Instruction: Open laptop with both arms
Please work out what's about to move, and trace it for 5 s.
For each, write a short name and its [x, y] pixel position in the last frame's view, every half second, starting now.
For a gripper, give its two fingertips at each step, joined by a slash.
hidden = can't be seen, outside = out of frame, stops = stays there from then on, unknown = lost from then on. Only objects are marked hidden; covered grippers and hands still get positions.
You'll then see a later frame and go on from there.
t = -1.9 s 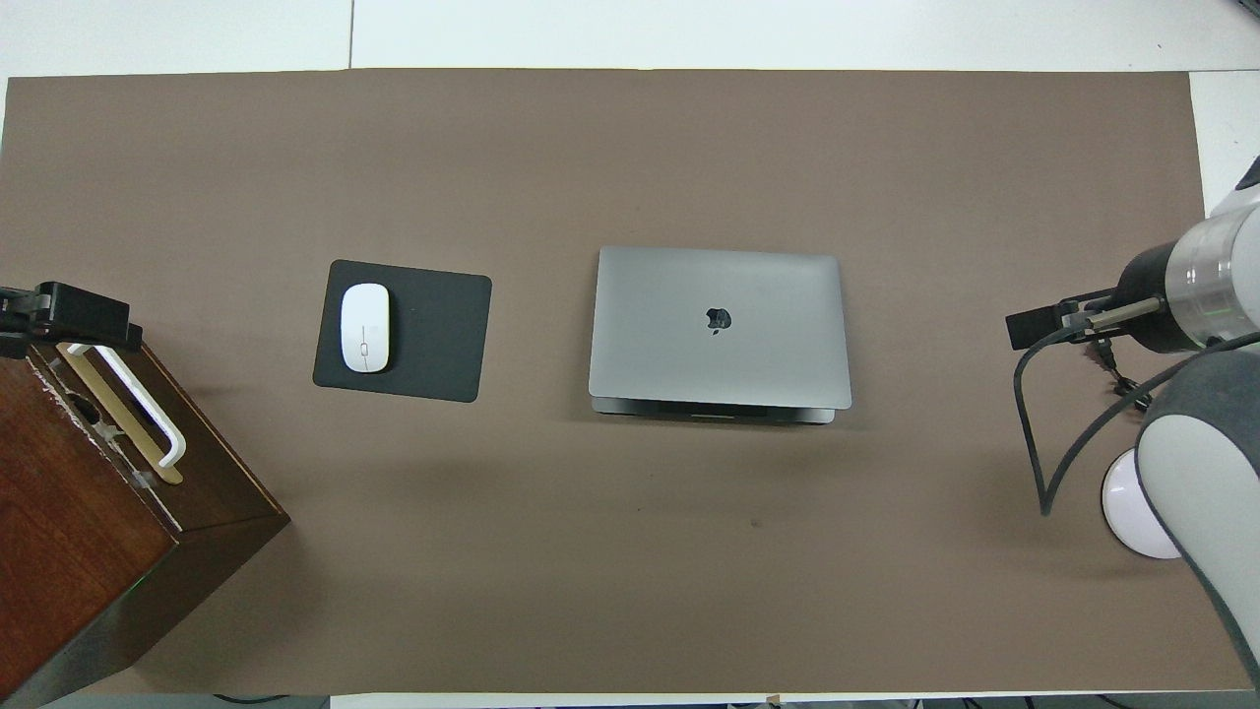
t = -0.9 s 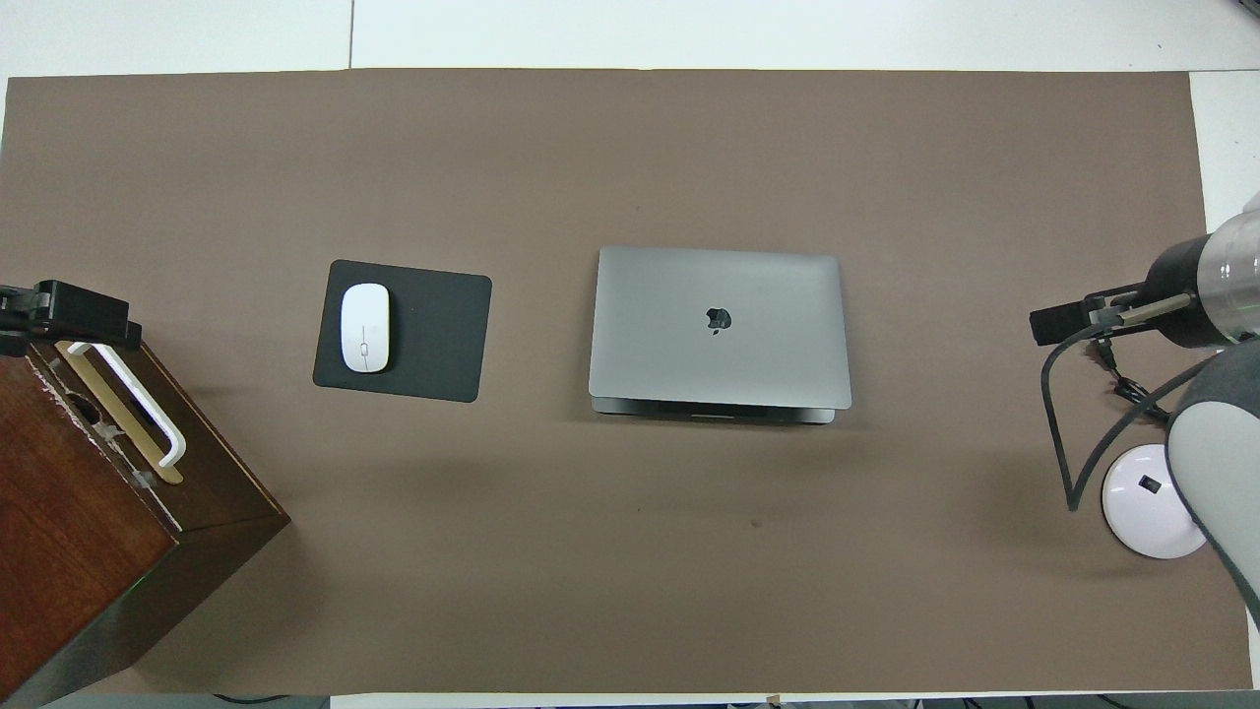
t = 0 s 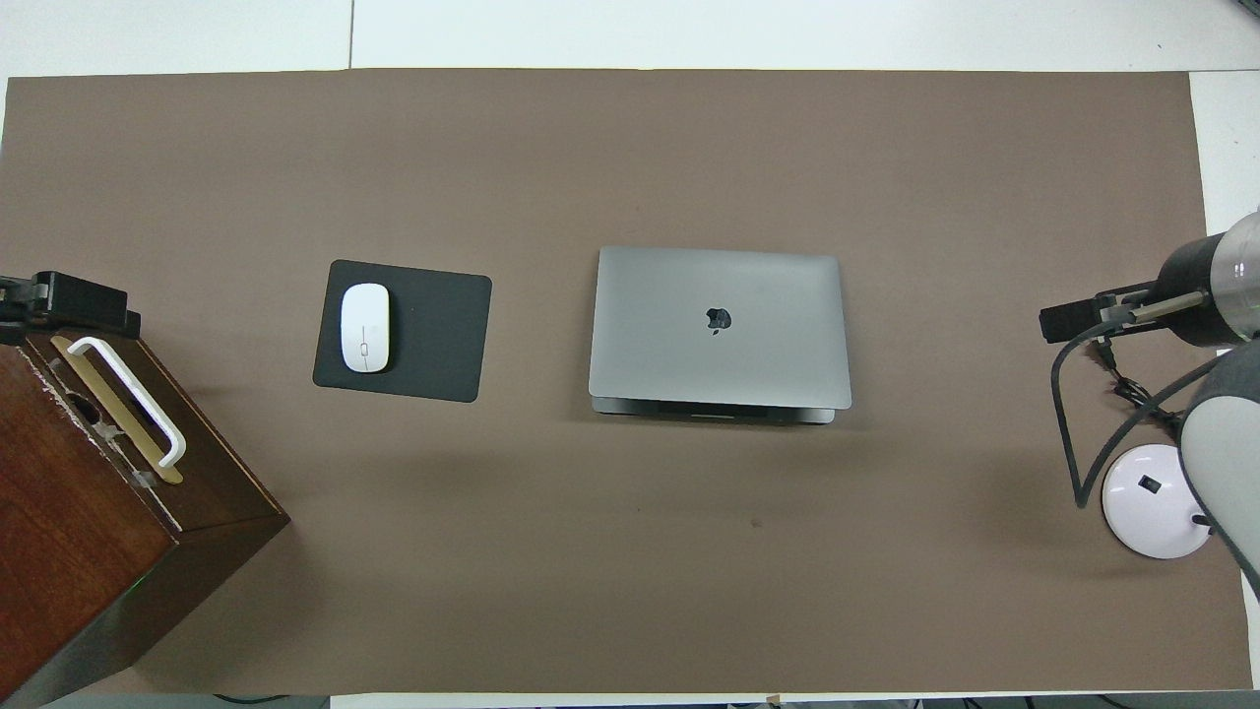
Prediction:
robot's left gripper: [127, 325]/[18, 332] [129, 319]/[23, 326] [91, 317]/[74, 318] [99, 262]/[98, 262] [207, 285]/[207, 285] [323, 358]/[323, 358] [428, 397]/[428, 396] [474, 409]/[474, 409] [532, 404]/[531, 404] [557, 403]/[556, 403] [571, 417]/[571, 417]
robot's right gripper: [1152, 303]/[1050, 323] [1152, 304]/[1050, 322] [1154, 305]/[1052, 321] [1155, 305]/[1053, 322] [1107, 298]/[1019, 309] [996, 331]/[951, 332] [902, 347]/[852, 337] [817, 381]/[766, 361] [788, 408]/[746, 378] [766, 424]/[721, 396] [756, 432]/[707, 407]

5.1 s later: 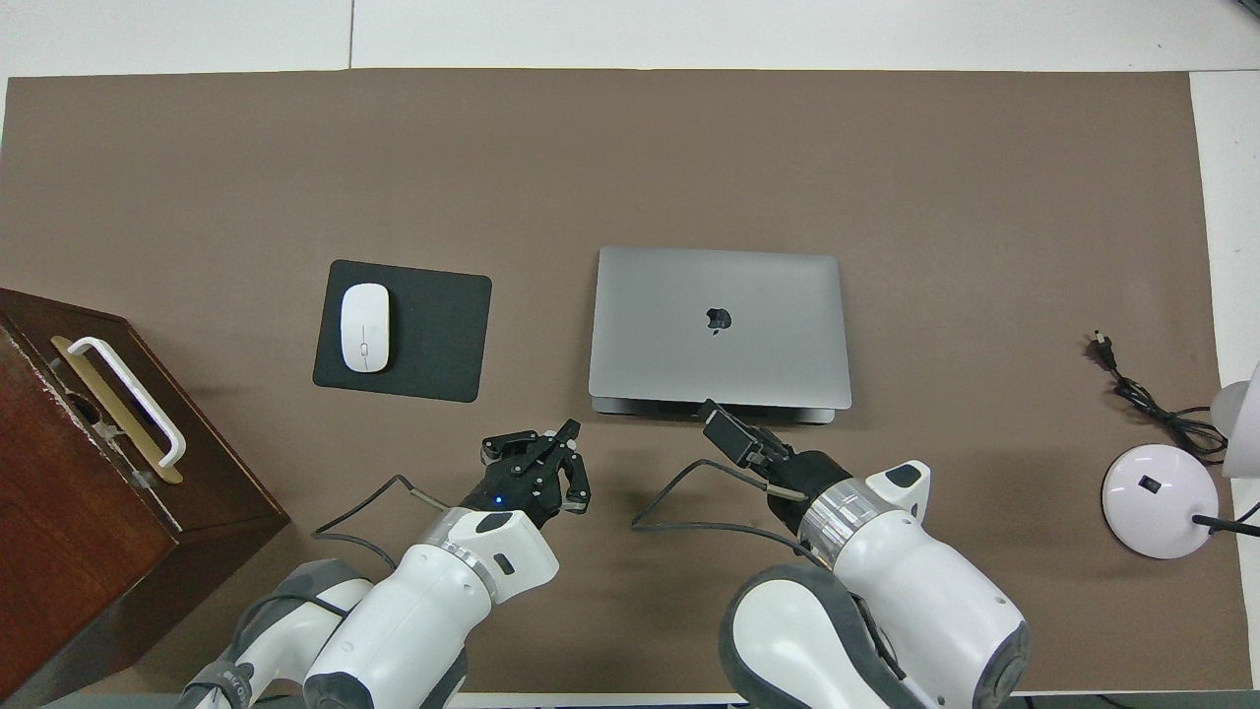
robot's left gripper: [575, 423]/[574, 423] [607, 456]/[607, 456] [615, 455]/[614, 455] [625, 436]/[624, 436] [626, 423]/[626, 423] [624, 408]/[624, 407] [621, 397]/[620, 397] stops
robot's right gripper: [756, 433]/[707, 408] [754, 434]/[705, 409] [753, 432]/[703, 406] [748, 427]/[699, 400] [752, 419]/[703, 392] [757, 415]/[708, 388] [756, 415]/[707, 388] [756, 415]/[707, 388] [752, 404]/[704, 376] [751, 389]/[702, 362] [753, 374]/[703, 350]

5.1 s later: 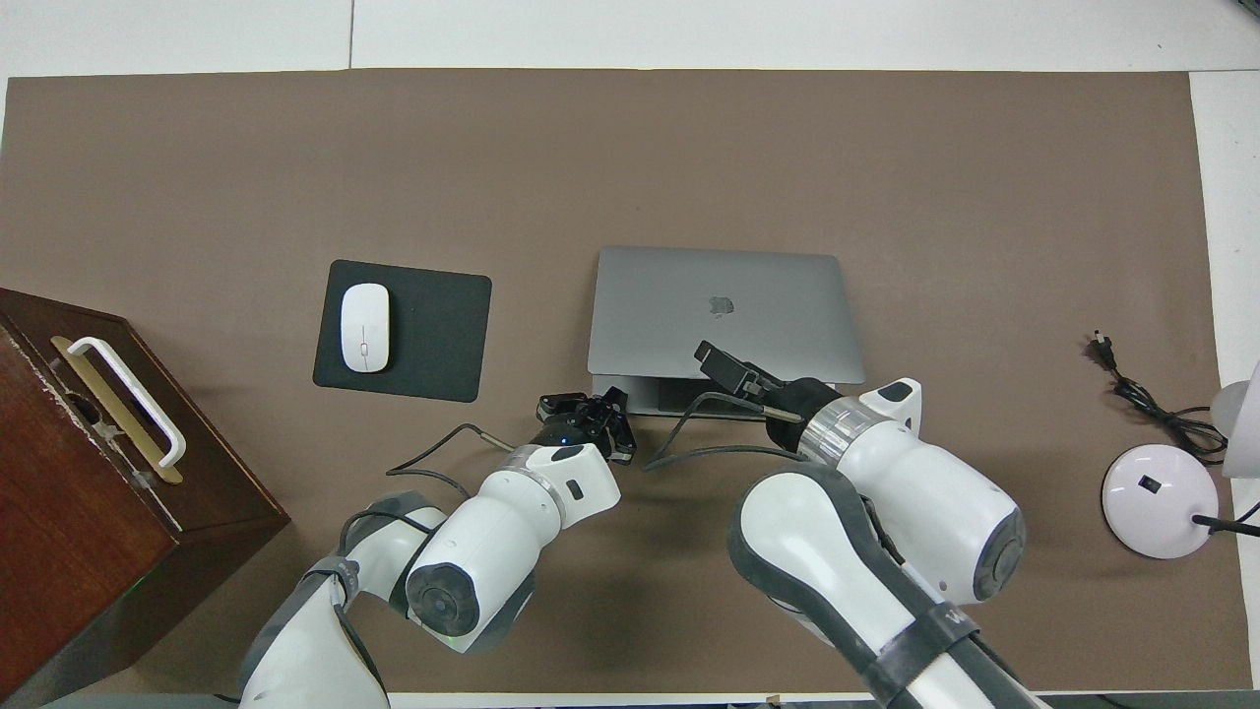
silver laptop: [722, 335] [722, 333] [722, 333] [722, 333] [722, 331] [720, 332] [717, 335] [717, 334] [717, 330] [720, 317] [722, 306]
robot's right gripper: [753, 374]/[702, 350] [735, 357]/[684, 334] [729, 335]/[673, 319] [746, 310]/[686, 299] [762, 294]/[700, 285] [780, 275]/[714, 269] [786, 269]/[719, 265] [789, 270]/[721, 270] [808, 262]/[738, 266] [830, 239]/[757, 248] [845, 221]/[773, 230]

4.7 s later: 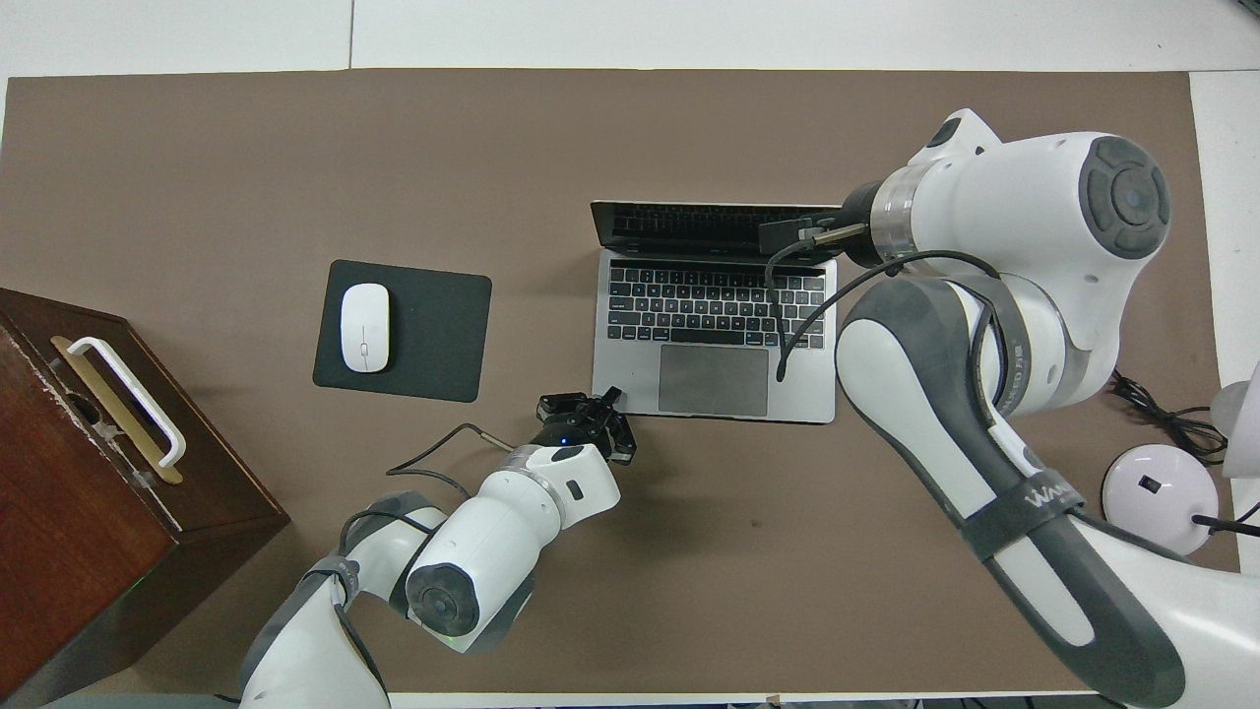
robot's left gripper: [616, 390]/[616, 390] [616, 390]/[616, 390] [616, 390]/[616, 390] [616, 390]/[616, 390] [613, 382]/[612, 382] [608, 375]/[607, 375] [598, 364]/[598, 364] [571, 362]/[570, 361] [486, 361]/[486, 361] [333, 362]/[332, 362] [165, 357]/[150, 355]
robot's right gripper: [839, 228]/[767, 237] [847, 217]/[775, 225] [851, 217]/[779, 225] [867, 238]/[795, 246] [898, 260]/[822, 270] [1058, 285]/[971, 309] [1163, 252]/[1075, 283] [1151, 258]/[1062, 284] [1149, 267]/[1057, 281] stops

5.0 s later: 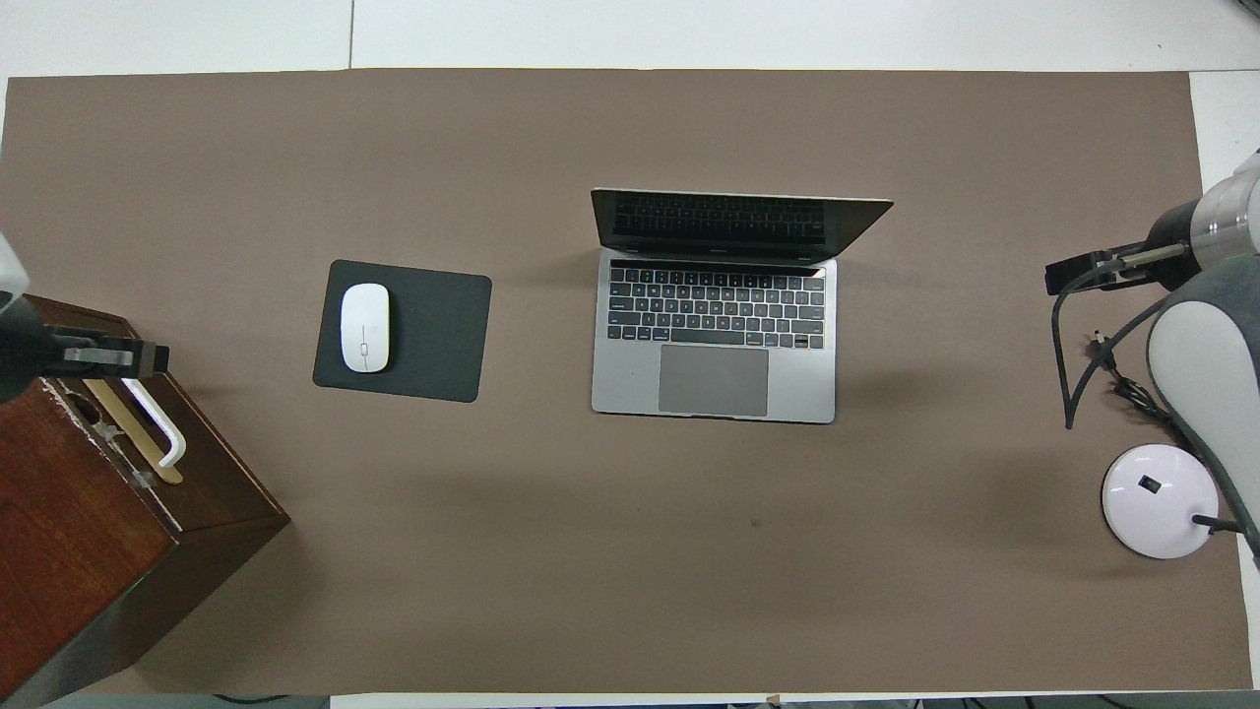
robot's left gripper: [157, 356]/[132, 354] [111, 338]/[2, 335] [90, 306]/outside [110, 312]/[3, 312] stops
robot's right gripper: [1146, 268]/[1054, 282] [1145, 270]/[1053, 284] [1144, 273]/[1052, 286] [1148, 281]/[1056, 295] [1152, 279]/[1058, 294] [1152, 279]/[1058, 294] [1152, 279]/[1059, 293] [1163, 269]/[1067, 284] [1179, 258]/[1080, 273] stops

